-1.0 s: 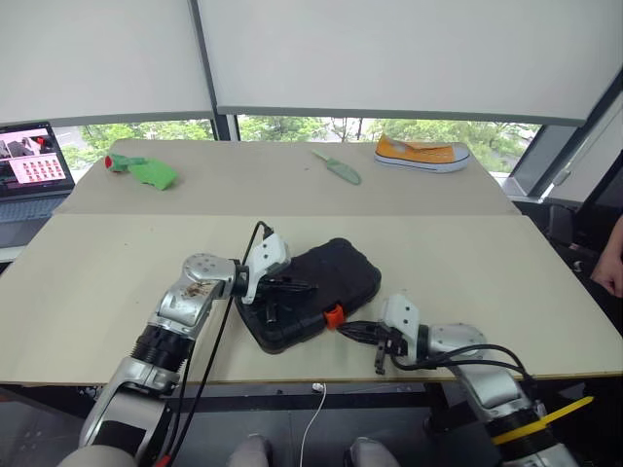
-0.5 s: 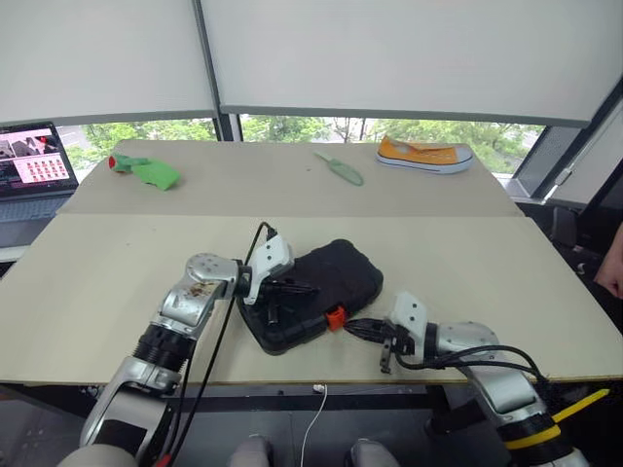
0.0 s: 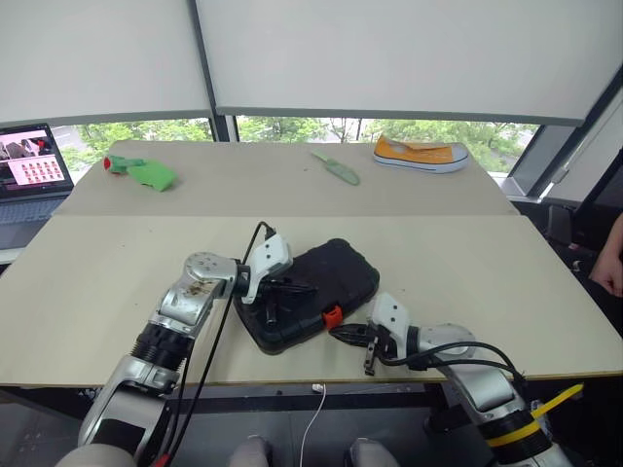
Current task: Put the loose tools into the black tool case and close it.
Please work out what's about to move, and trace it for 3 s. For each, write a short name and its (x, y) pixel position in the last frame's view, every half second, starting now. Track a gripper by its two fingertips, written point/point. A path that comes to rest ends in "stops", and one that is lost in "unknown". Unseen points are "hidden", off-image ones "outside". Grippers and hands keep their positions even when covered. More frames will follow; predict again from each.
left gripper: (317, 287)/(316, 290) (317, 289)/(316, 291) (316, 288)/(315, 291) (314, 290)/(314, 293) (311, 292)/(312, 297) (275, 289)/(284, 310) (175, 306)/(196, 340)
right gripper: (330, 330)/(329, 333) (332, 330)/(331, 333) (331, 327)/(330, 330) (334, 322)/(332, 326) (338, 318)/(336, 322) (372, 316)/(366, 334) (427, 299)/(415, 341)

